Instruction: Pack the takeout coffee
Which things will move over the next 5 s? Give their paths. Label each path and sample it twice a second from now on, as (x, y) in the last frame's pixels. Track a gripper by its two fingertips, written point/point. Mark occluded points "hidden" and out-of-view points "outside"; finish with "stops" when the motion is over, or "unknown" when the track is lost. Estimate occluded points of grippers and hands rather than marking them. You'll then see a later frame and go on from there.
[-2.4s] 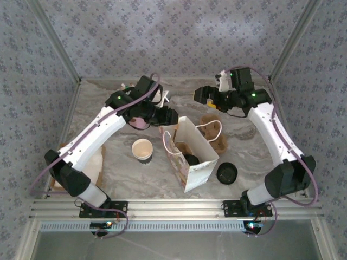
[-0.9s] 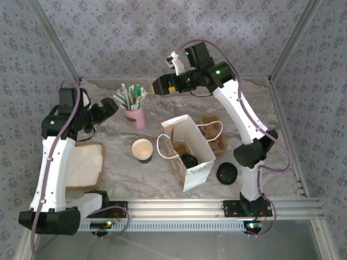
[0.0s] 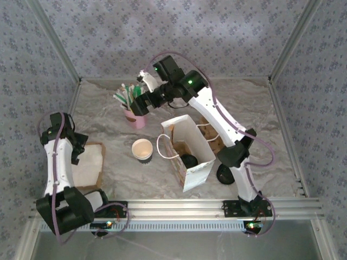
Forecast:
white paper napkin: (80, 166) (80, 166) (80, 166) (80, 166) (80, 166) (80, 165) (80, 165) (79, 159) (105, 109) (135, 94) (147, 99)
robot's left gripper: (76, 159)/(82, 144) (79, 165)/(82, 155) (81, 167)/(83, 158) (82, 164)/(83, 160) (80, 162)/(81, 159) (78, 160)/(78, 160) (70, 153)/(70, 153) (67, 140)/(67, 140) (96, 100)/(96, 100) (131, 91)/(131, 91) (150, 95)/(150, 95)
robot's right gripper: (132, 111)/(146, 103) (128, 121)/(142, 111) (128, 121)/(141, 112) (128, 122)/(142, 112) (128, 122)/(142, 113) (128, 123)/(142, 113) (128, 123)/(142, 114) (128, 124)/(142, 114) (137, 112)/(150, 102) (148, 103)/(157, 88) (151, 107)/(157, 91)

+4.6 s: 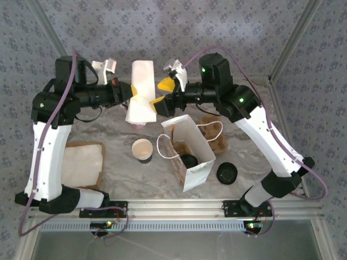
white paper napkin: (142, 93) (148, 101) (155, 108) (169, 114) (184, 126) (188, 137) (186, 144) (184, 147) stops
robot's left gripper: (136, 92)/(136, 92) (152, 94)/(152, 94) (155, 90)/(155, 90) (136, 89)/(151, 86) (126, 110)/(143, 107) (127, 115)/(144, 111) (127, 117)/(144, 114) (127, 118)/(144, 115) (127, 118)/(144, 115) (119, 114)/(137, 112) (80, 124)/(100, 120)
robot's right gripper: (150, 104)/(159, 88) (151, 108)/(156, 93) (152, 107)/(153, 104) (166, 111)/(166, 110) (185, 124)/(186, 123) (184, 134)/(185, 133) (183, 141)/(184, 140) (180, 141)/(185, 138) (178, 138)/(184, 135) (176, 127)/(194, 119) (203, 124)/(224, 113)

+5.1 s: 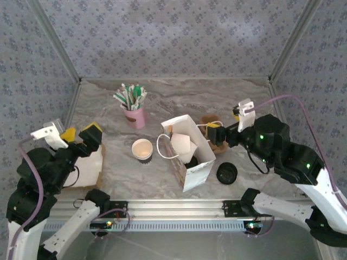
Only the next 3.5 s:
robot's left gripper: (76, 128)/(97, 122) (81, 145)/(102, 135) (79, 150)/(97, 138) (87, 143)/(106, 136) (93, 130)/(111, 125) (98, 126)/(116, 124) (99, 121)/(117, 120) (98, 123)/(117, 122)
robot's right gripper: (209, 124)/(231, 114) (232, 124)/(257, 121) (248, 120)/(269, 127) (245, 124)/(264, 132) (245, 123)/(263, 130) (240, 124)/(259, 129) (234, 120)/(253, 123) (236, 122)/(255, 124)

